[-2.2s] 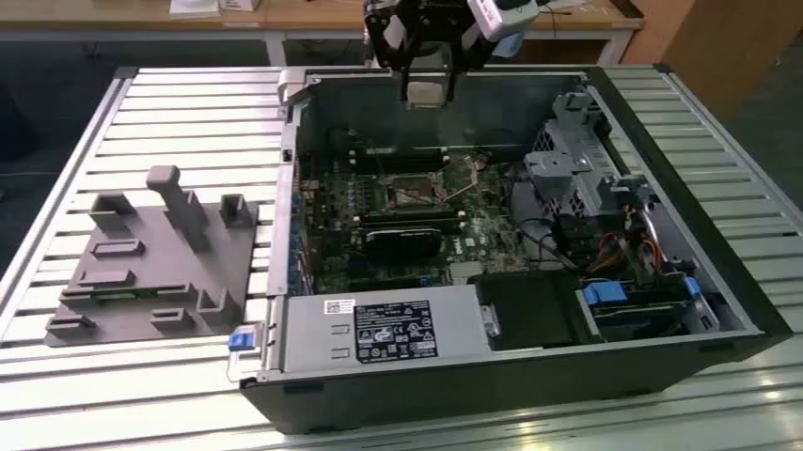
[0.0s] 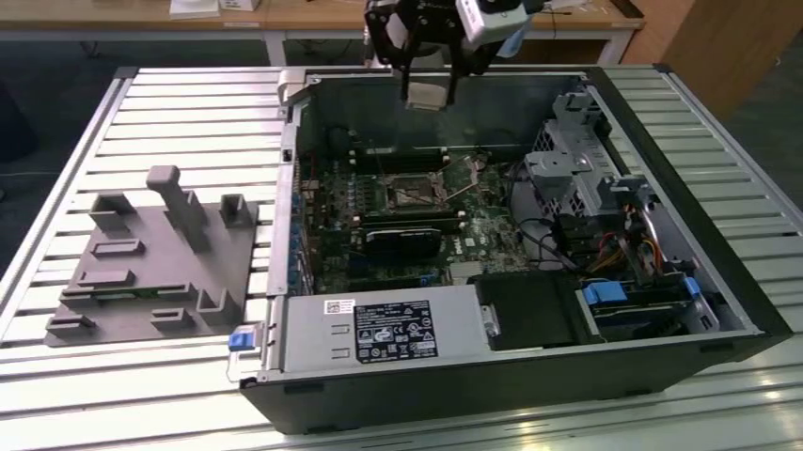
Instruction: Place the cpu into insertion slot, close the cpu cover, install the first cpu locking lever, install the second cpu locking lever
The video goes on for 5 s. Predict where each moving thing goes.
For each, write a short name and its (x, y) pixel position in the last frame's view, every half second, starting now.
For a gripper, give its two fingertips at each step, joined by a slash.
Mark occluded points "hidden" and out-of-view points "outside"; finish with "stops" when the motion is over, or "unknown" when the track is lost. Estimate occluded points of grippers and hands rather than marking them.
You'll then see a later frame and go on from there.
gripper: (444, 112)/(407, 108) (445, 113)/(408, 107) (445, 115)/(409, 107) (446, 116)/(410, 107) (446, 118)/(411, 107) (447, 120)/(413, 107) (447, 122)/(415, 108) (447, 125)/(416, 109) (447, 128)/(418, 111) (446, 131)/(418, 113) (446, 134)/(419, 116)

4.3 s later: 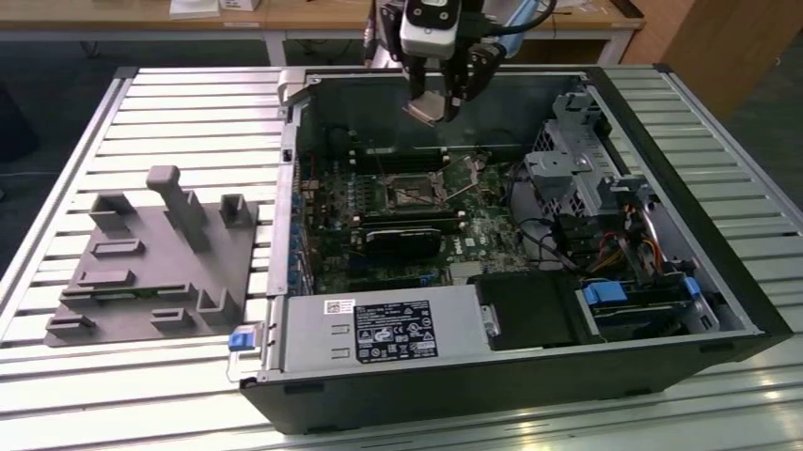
silver CPU chip: (428, 108) (428, 111) (428, 114) (428, 117) (428, 119) (428, 122) (428, 125) (428, 128) (427, 131) stops
gripper: (446, 129)/(418, 112) (446, 133)/(419, 114) (445, 136)/(419, 117) (445, 139)/(419, 120) (445, 141)/(419, 123) (445, 144)/(419, 125) (444, 147)/(420, 128) (443, 151)/(421, 131) (442, 155)/(422, 134) stops

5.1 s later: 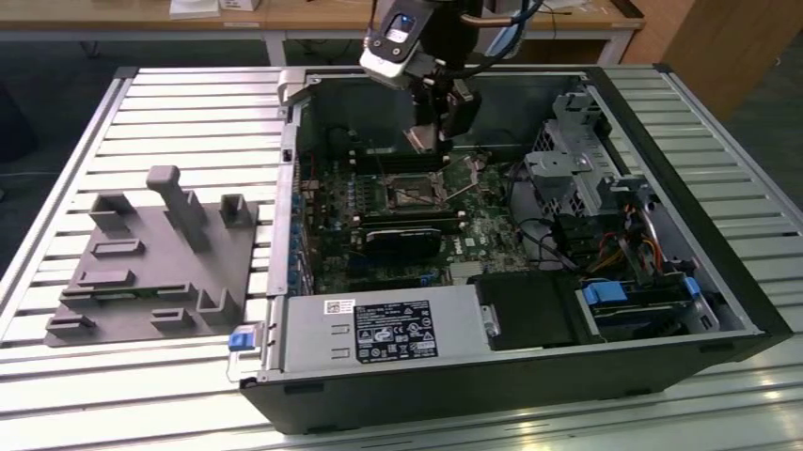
silver CPU chip: (427, 138) (426, 140) (426, 143) (425, 145) (424, 148) (424, 150) (423, 153) (423, 155) (422, 158) stops
gripper: (439, 161)/(424, 139) (438, 164)/(425, 141) (436, 167)/(426, 144) (435, 170)/(426, 146) (433, 171)/(426, 148) (432, 171)/(425, 148) (431, 174)/(424, 151) (431, 178)/(425, 155) (430, 179)/(424, 157) stops

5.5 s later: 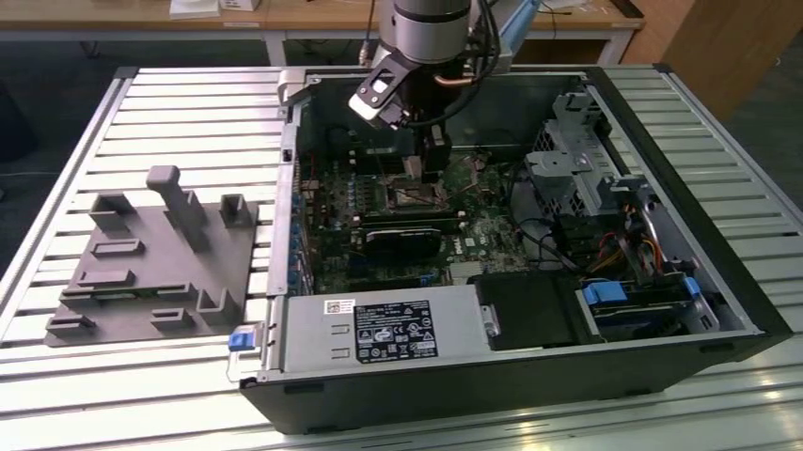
silver CPU chip: (420, 165) (420, 168) (419, 171) (419, 173) (418, 175) (417, 178) (416, 181) (415, 183) stops
gripper: (427, 188)/(422, 166) (427, 190)/(421, 168) (427, 191)/(421, 170) (426, 194)/(420, 172) (425, 195)/(419, 173) (422, 198)/(417, 176) (421, 201)/(417, 179) (419, 202)/(415, 180) stops

